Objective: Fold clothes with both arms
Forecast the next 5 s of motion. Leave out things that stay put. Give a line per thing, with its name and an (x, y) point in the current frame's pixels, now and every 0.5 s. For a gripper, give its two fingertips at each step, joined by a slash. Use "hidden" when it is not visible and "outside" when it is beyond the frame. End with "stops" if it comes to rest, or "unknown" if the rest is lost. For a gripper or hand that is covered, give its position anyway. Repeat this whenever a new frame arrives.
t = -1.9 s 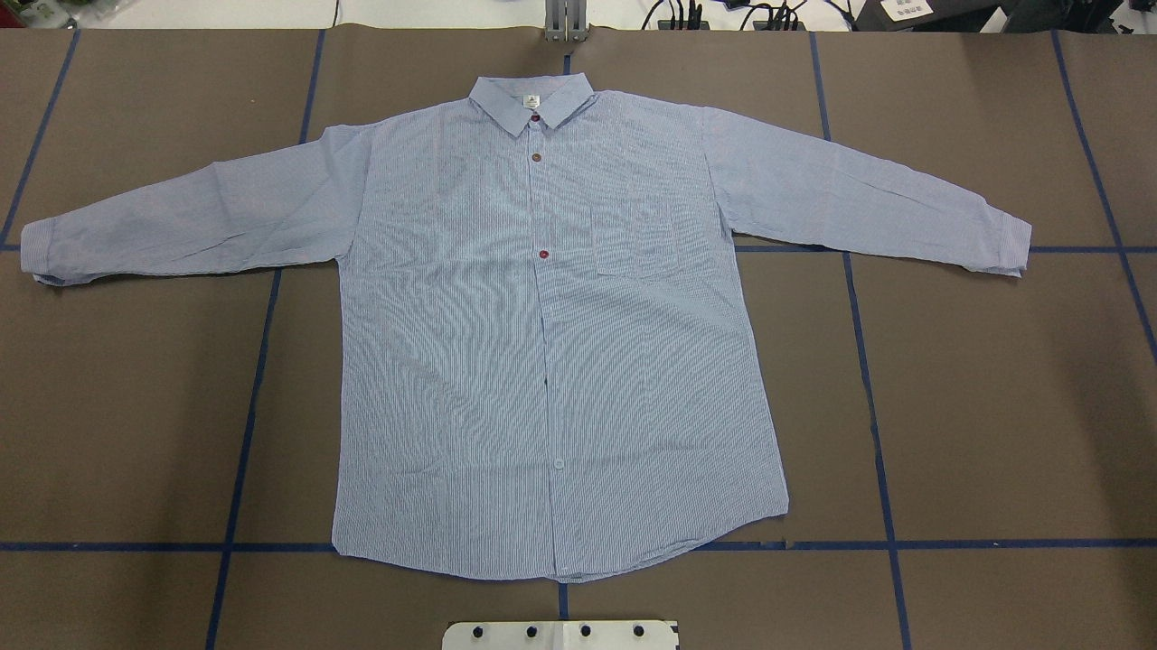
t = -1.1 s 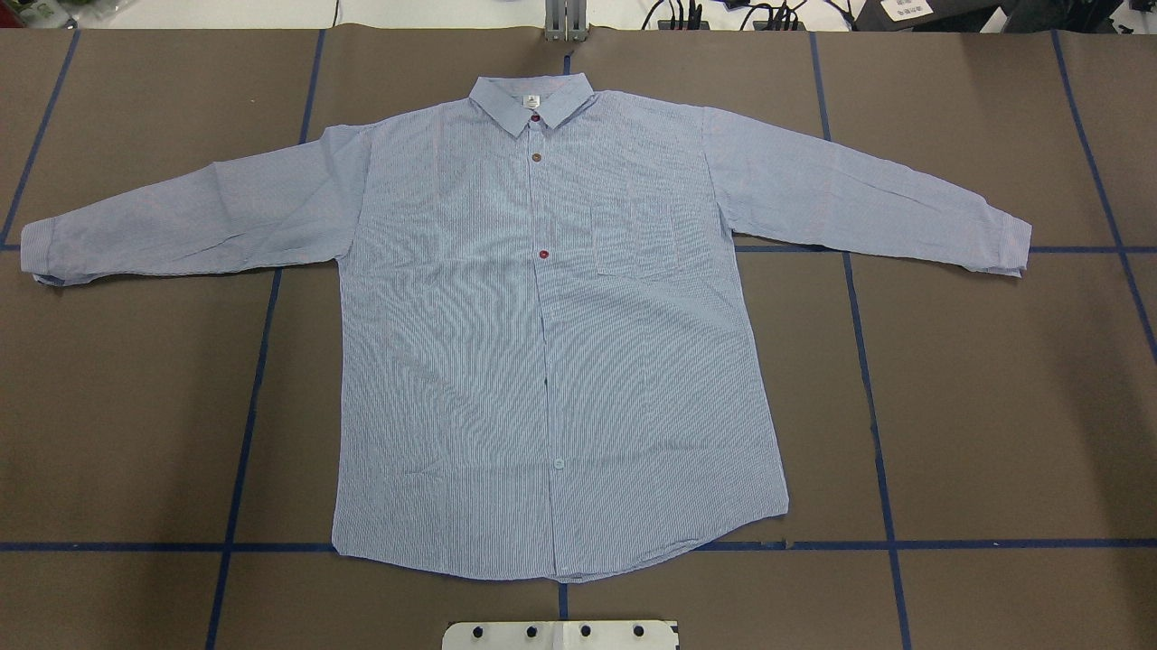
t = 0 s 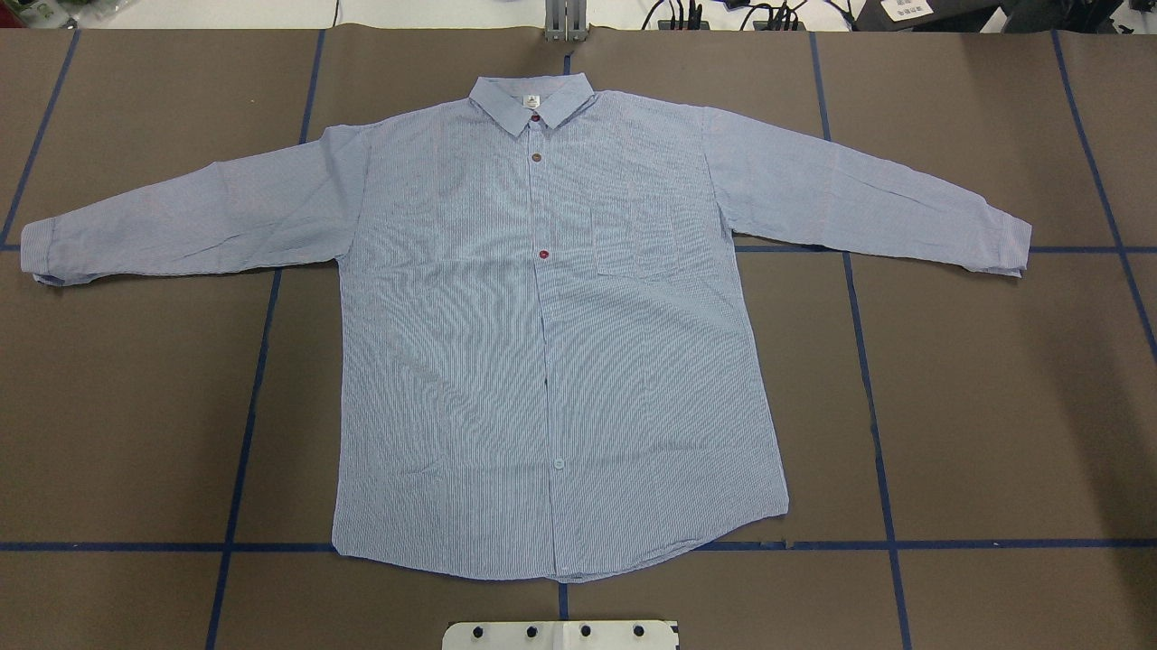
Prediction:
light blue striped shirt: (541, 314) (541, 314) (541, 314) (541, 314) (541, 314) (541, 314) (539, 314) (535, 314) (522, 316) (513, 318) (506, 320)
robot's right gripper: outside (1143, 245)/outside (1027, 236)/(1083, 248) (993, 252)/(1042, 261) (984, 254)/(1029, 262) (986, 254)/(1017, 260) (983, 243)/(985, 243) (950, 200)/(951, 201) (816, 140)/(818, 140) (656, 125)/(658, 126) (535, 162)/(536, 163)

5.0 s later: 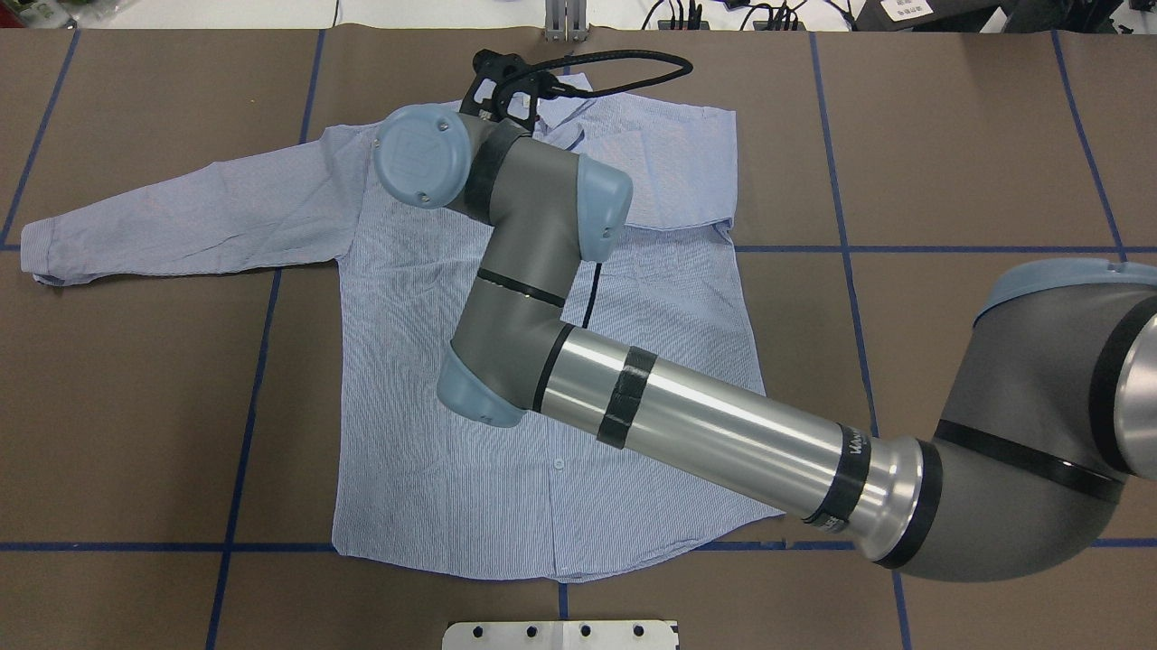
robot's left gripper: outside outside outside outside outside outside outside outside/(25, 244) outside/(38, 263) (22, 260)/(65, 267) (41, 260)/(72, 266)
robot's right gripper: (534, 162)/(536, 163) (467, 180)/(469, 181) (428, 196)/(460, 205) (469, 173)/(532, 191) (624, 123)/(694, 134) (843, 121)/(921, 120) (1062, 150)/(1136, 144) (1117, 162)/outside stops

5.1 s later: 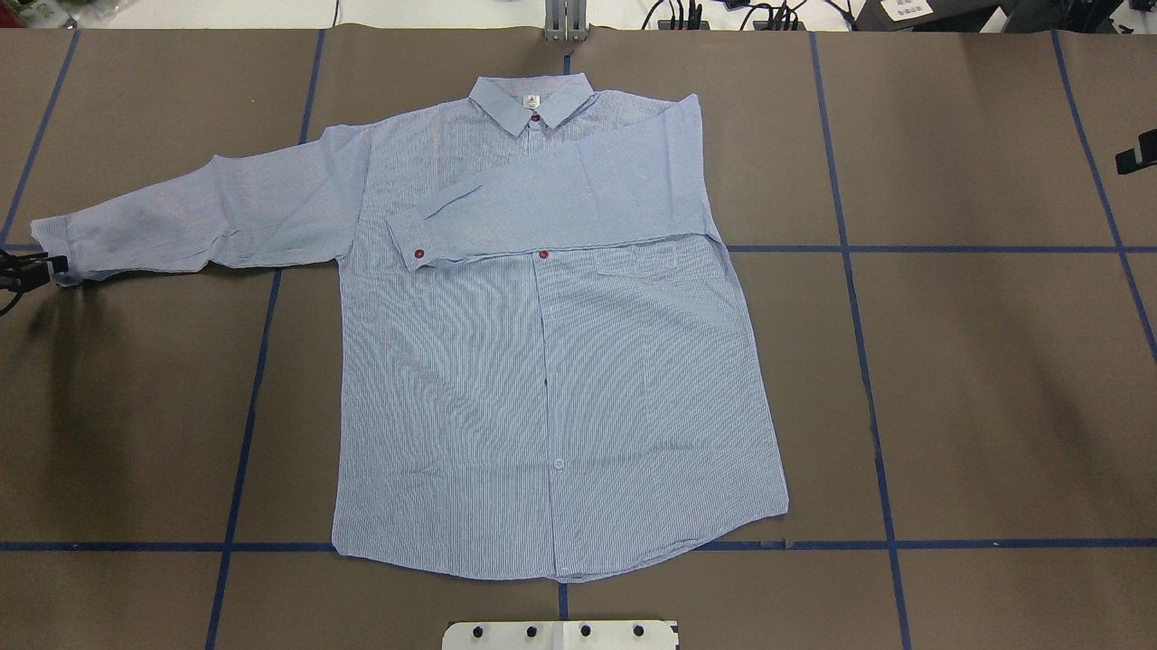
light blue striped shirt: (503, 323) (504, 325) (514, 328) (526, 331) (537, 334) (544, 336) stops
robot's left gripper: (49, 261)/(69, 264) (75, 274)/(76, 275) (120, 231)/(121, 231) (232, 152)/(232, 152) (442, 166)/(443, 166) (556, 198)/(557, 198) (592, 235)/(592, 235) (626, 257)/(627, 257) (623, 260)/(664, 261) (547, 268)/(618, 282) (480, 288)/(553, 307)
robot's right gripper: (1121, 165)/outside (1122, 166)/outside (1124, 169)/outside (1127, 174)/outside (1130, 180)/outside (1131, 183)/outside (1131, 183)/outside (1132, 184)/outside (1133, 186)/outside (1104, 179)/outside (958, 243)/(1036, 260)

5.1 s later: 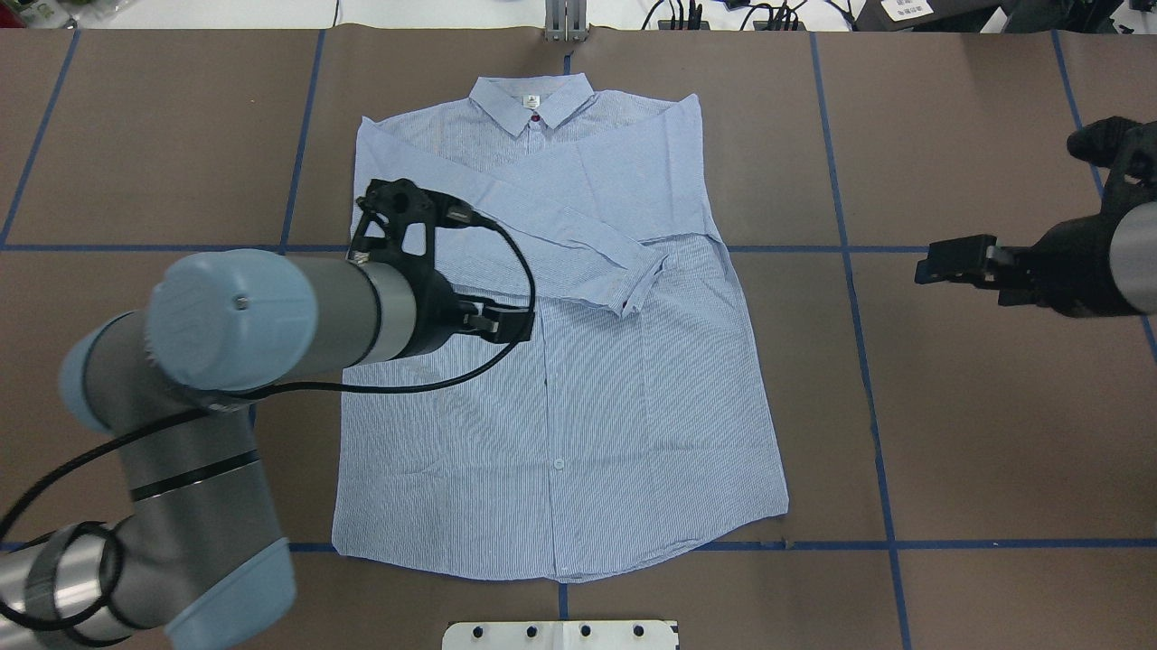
robot's left gripper: (450, 296)/(523, 316) (306, 357)/(380, 370) (293, 475)/(367, 475) (318, 540)/(364, 532) (325, 550)/(360, 544) (323, 547)/(358, 543) (335, 540)/(347, 539) (332, 526)/(344, 524) (331, 524)/(344, 522) (348, 526)/(364, 524) (349, 520)/(365, 518)
robot's right gripper: (922, 277)/(1000, 296) (886, 397)/(967, 421) (867, 415)/(947, 439) stops

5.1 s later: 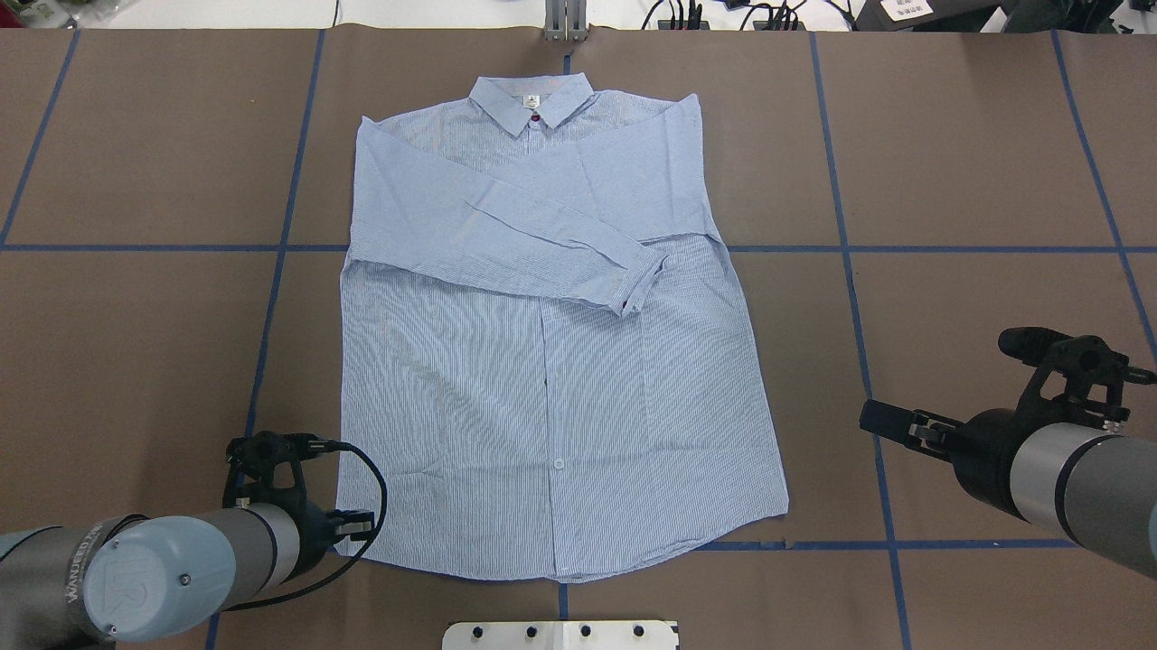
robot's left gripper: (343, 519)/(359, 518) (323, 522)/(349, 521) (326, 529)/(353, 528) (327, 530)/(353, 529) (331, 530)/(354, 530) (348, 528)/(348, 528) (354, 526)/(354, 526) (364, 523)/(364, 523) stops
robot's right gripper: (866, 413)/(945, 437) (860, 412)/(938, 436) (857, 412)/(935, 436) (857, 412)/(935, 436) (857, 411)/(936, 435) (858, 411)/(936, 435) (841, 410)/(913, 434) (832, 441)/(890, 462) (791, 475)/(830, 487) (769, 488)/(802, 498) (771, 496)/(801, 504)

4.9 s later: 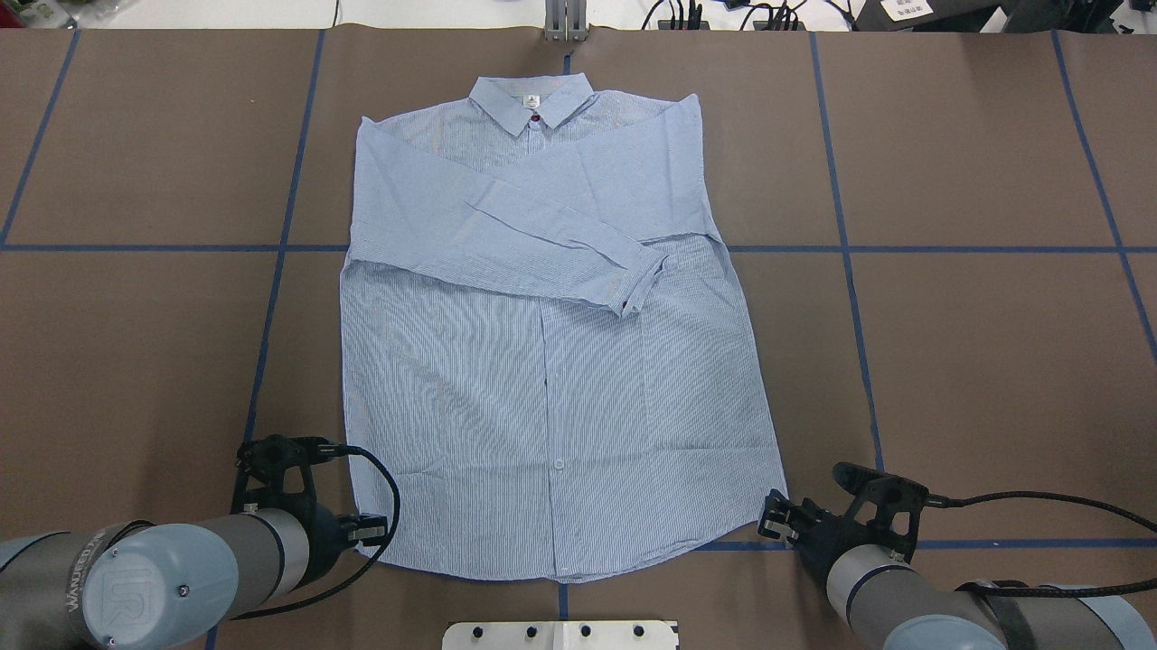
light blue striped shirt: (550, 341) (550, 341) (550, 341) (550, 341) (550, 340) (551, 340) (553, 350) (557, 373) (561, 397) (563, 373) (564, 325)
robot's left gripper: (366, 522)/(367, 522) (367, 521)/(368, 521) (368, 521)/(368, 521) (369, 522)/(369, 522) (369, 523)/(370, 523) (375, 523)/(376, 523) (380, 518)/(381, 518) (348, 485)/(348, 485) (256, 463)/(257, 463) (335, 302)/(336, 302) (342, 213)/(343, 213)
robot's right gripper: (771, 495)/(801, 503) (767, 497)/(797, 505) (768, 499)/(797, 506) (770, 494)/(796, 500) (745, 481)/(771, 488) (759, 477)/(760, 477) (765, 470)/(766, 471) (827, 468)/(828, 469) (878, 469)/(879, 469) (845, 344)/(846, 345) (816, 244)/(817, 245)

